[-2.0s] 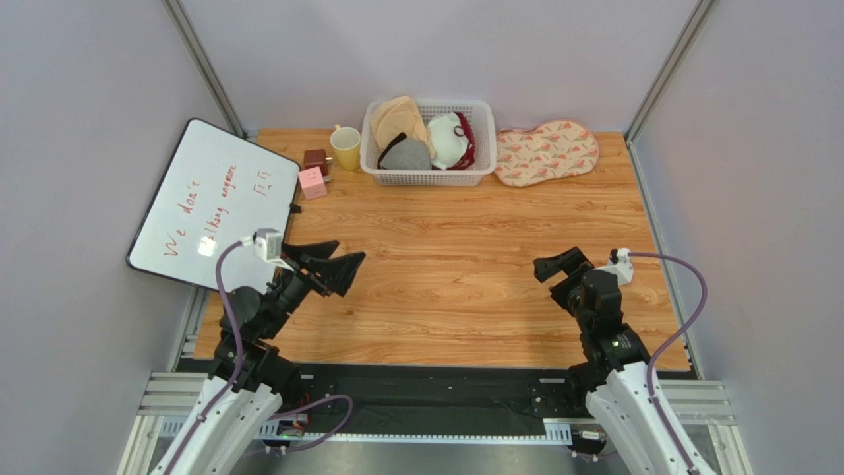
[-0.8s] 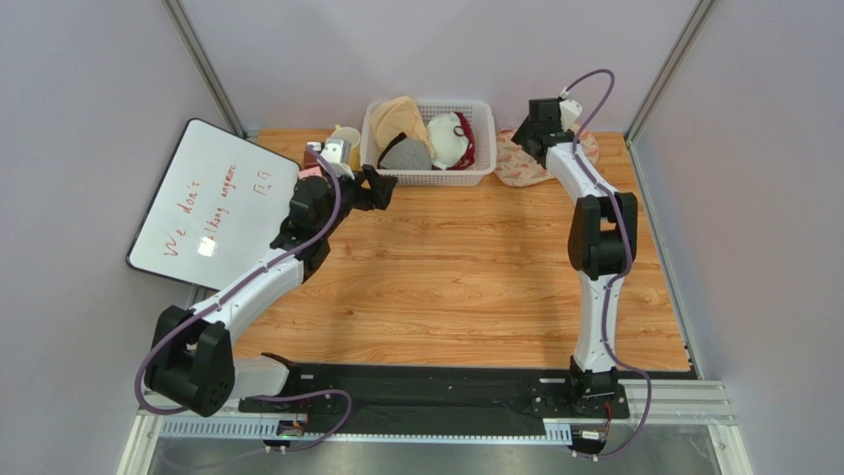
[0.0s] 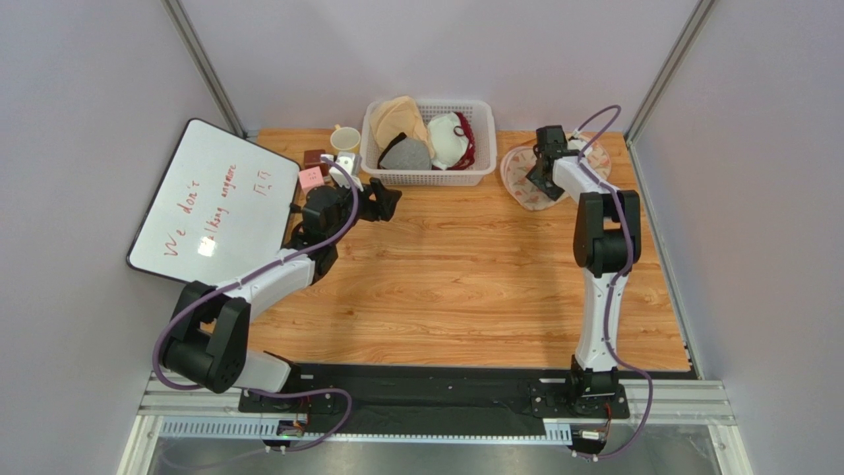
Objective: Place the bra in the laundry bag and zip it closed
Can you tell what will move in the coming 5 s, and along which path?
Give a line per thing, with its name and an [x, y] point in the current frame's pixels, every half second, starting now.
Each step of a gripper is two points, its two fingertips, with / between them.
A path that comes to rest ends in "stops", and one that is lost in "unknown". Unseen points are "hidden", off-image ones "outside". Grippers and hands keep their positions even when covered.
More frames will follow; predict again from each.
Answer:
pink patterned mesh laundry bag: [554, 170] [560, 196] [561, 197] [555, 206] [548, 219] [538, 238] [541, 244] [561, 259] [557, 264] stops
robot's left gripper: [376, 187]/[400, 192] [374, 188]/[398, 193] [378, 188]/[401, 194] [422, 188]/[440, 198] [459, 207]/[476, 213] [472, 231]/[492, 234] [489, 255]/[495, 255] [490, 251]/[490, 251] [475, 254]/[487, 255] [419, 154]/[446, 157] [355, 127]/[385, 126]
robot's right gripper: [539, 184]/[553, 196] [551, 199]/[575, 210] [517, 186]/[525, 189] [523, 194]/[523, 194] [537, 216]/[537, 216] [539, 245]/[540, 245] [558, 263]/[558, 263] [585, 298]/[600, 324] [575, 258]/[605, 287] [508, 164]/[541, 176] [430, 117]/[456, 119]

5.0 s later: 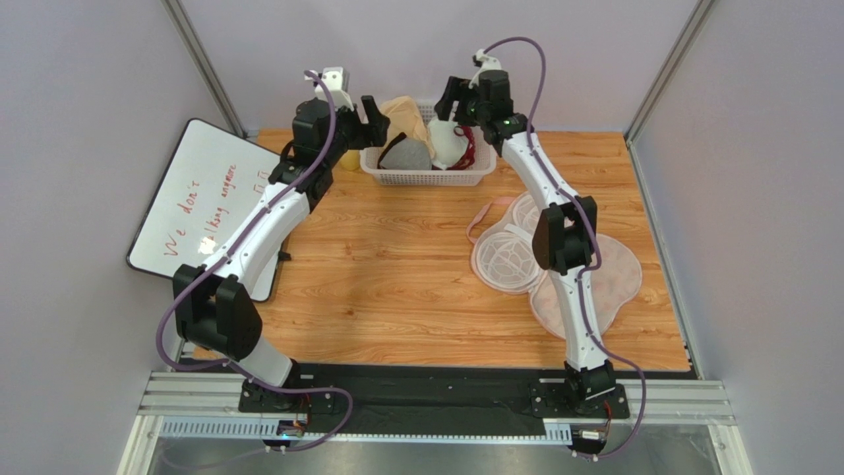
grey bra with black straps: [405, 154] [405, 154] [405, 154] [405, 152] [418, 103] [432, 126] [440, 241] [418, 305] [405, 350] stops
robot's left gripper: [356, 120]/[387, 120] [352, 149]/[381, 150] [352, 149]/[381, 150] [352, 151]/[380, 152] [354, 152]/[382, 153] [342, 164]/[369, 166] [344, 256]/[364, 254] [348, 284]/[367, 278] [352, 308]/[371, 297] [369, 317]/[388, 307] [370, 313]/[388, 306]
robot's right gripper: [438, 108]/[464, 112] [395, 152]/[420, 143] [405, 157]/[428, 149] [413, 149]/[414, 148] [424, 103]/[424, 103] [441, 108]/[442, 108] [458, 225]/[459, 225] [412, 319]/[428, 315] [418, 296]/[449, 289] [423, 326]/[443, 319] [421, 325]/[423, 325]

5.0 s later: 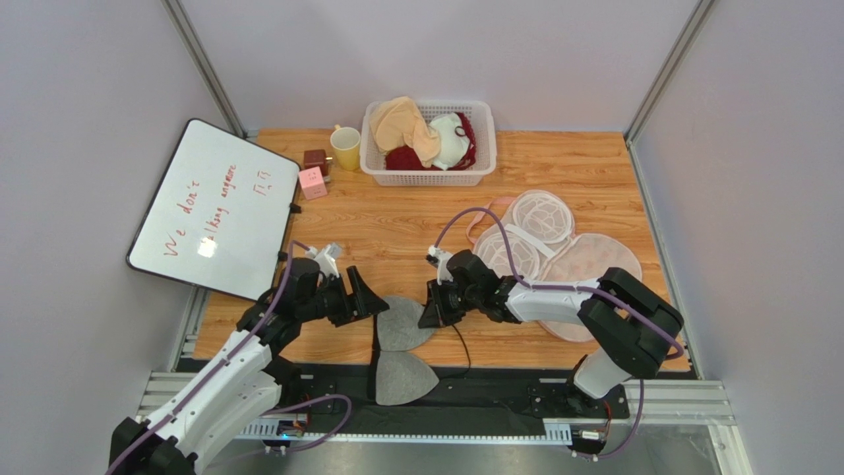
grey bra with black straps: [405, 350] [400, 317] [411, 312] [429, 285] [448, 272] [456, 266] [471, 276] [478, 281] [479, 281] [474, 271] [495, 238]
robot's left gripper: [370, 313]/[388, 306] [369, 307]/[388, 303] [368, 310]/[384, 308] [368, 314]/[384, 311] [373, 313]/[387, 310] [382, 293]/[390, 302] [403, 294]/[398, 329] [422, 291]/[415, 328] [434, 287]/[424, 325] [420, 311]/[420, 312] [467, 272]/[467, 272]
robot's right gripper: [421, 324]/[421, 324] [425, 295]/[425, 295] [440, 295]/[440, 295] [458, 281]/[458, 281] [466, 277]/[466, 277] [478, 275]/[478, 275] [508, 288]/[508, 288] [511, 293]/[511, 293] [515, 293]/[514, 293] [513, 284]/[513, 284] [524, 239]/[524, 239]

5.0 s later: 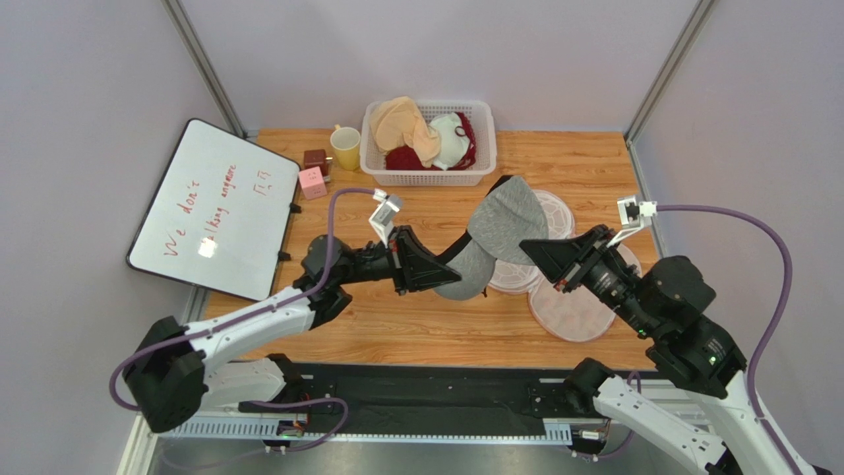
pink patterned mesh laundry bag: [557, 264] [557, 264] [557, 264] [557, 265] [562, 275] [562, 280] stops
grey bra with black straps: [491, 240] [534, 215] [548, 211] [540, 223] [534, 238] [538, 233] [542, 235] [536, 250] [532, 254] stops
robot's left gripper: [462, 275]/[462, 275] [517, 237]/[517, 237] [535, 231]/[535, 231] [527, 244]/[527, 244] [518, 254]/[518, 254] [521, 254]/[521, 254] [538, 250]/[538, 250] [523, 265]/[523, 265] [515, 267]/[515, 267] [500, 274]/[518, 269] [482, 260]/[505, 263]
robot's right gripper: [523, 242]/[523, 242] [562, 208]/[562, 208] [574, 203]/[574, 204] [566, 211]/[567, 211] [557, 225]/[557, 225] [558, 218]/[558, 218] [565, 219]/[565, 219] [560, 232]/[560, 232] [556, 239]/[557, 240] [555, 235]/[577, 252] [558, 226]/[586, 240]

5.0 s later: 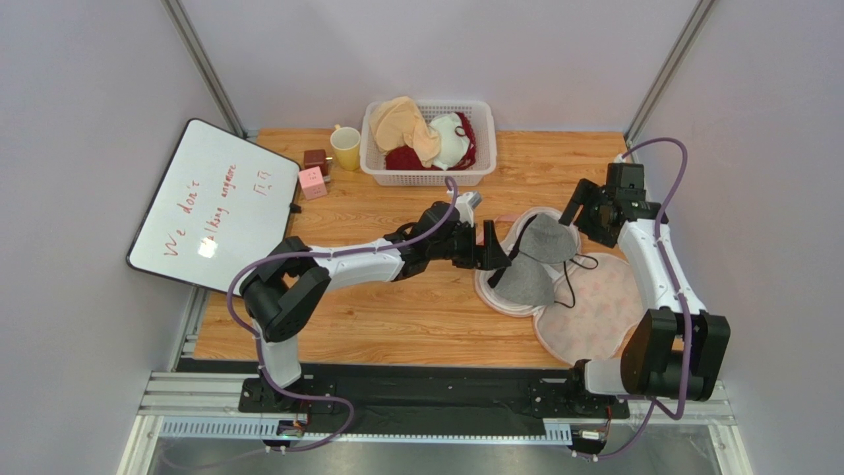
robot's left gripper: [486, 260]/[510, 262] [471, 251]/[484, 255] [477, 264]/[486, 268] [481, 267]/[487, 270] [474, 265]/[490, 272] [477, 253]/[484, 255] [480, 257]/[480, 257] [483, 261]/[483, 261] [476, 261]/[480, 262] [472, 253]/[478, 256] [479, 252]/[485, 254]
robot's right gripper: [562, 222]/[590, 237] [535, 272]/[557, 285] [534, 274]/[549, 284] [518, 271]/[530, 280] [518, 271]/[531, 279] [523, 279]/[535, 286] [517, 283]/[525, 289] [519, 284]/[529, 289] [542, 263]/[557, 272] [569, 255]/[593, 276] [590, 277]/[606, 305]

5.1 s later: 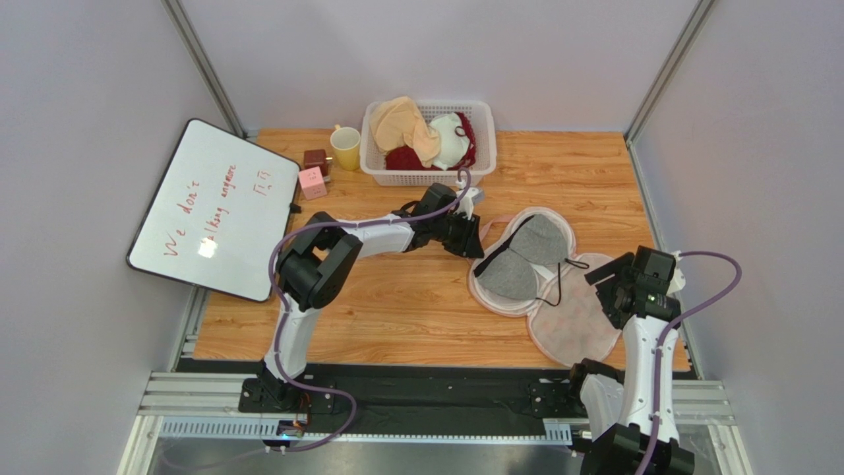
pink patterned mesh laundry bag: [555, 286] [553, 286] [525, 281] [523, 281] [523, 279] [522, 276] [521, 271] [519, 267] [516, 263] [500, 255] [489, 248]
grey bra with black straps: [521, 257] [520, 257] [495, 252] [493, 252] [493, 252] [493, 252] [492, 252] [491, 252] [493, 253] [487, 252] hidden
robot's left gripper: [479, 254]/[484, 256] [477, 259]/[477, 259] [452, 250]/[452, 250] [453, 250]/[453, 250] [443, 248]/[455, 252] [496, 272]/[513, 301] [534, 285]/[550, 317] [539, 290]/[558, 321] [546, 294]/[546, 294] [512, 249]/[512, 249] [478, 242]/[478, 242]
robot's right gripper: [589, 280]/[605, 308] [604, 292]/[620, 326] [603, 295]/[616, 323] [584, 304]/[596, 324] [591, 304]/[592, 304] [587, 286]/[587, 286] [581, 274]/[581, 275] [580, 267]/[580, 267] [578, 266]/[578, 267] [559, 234]/[579, 254] [538, 237]/[558, 253]

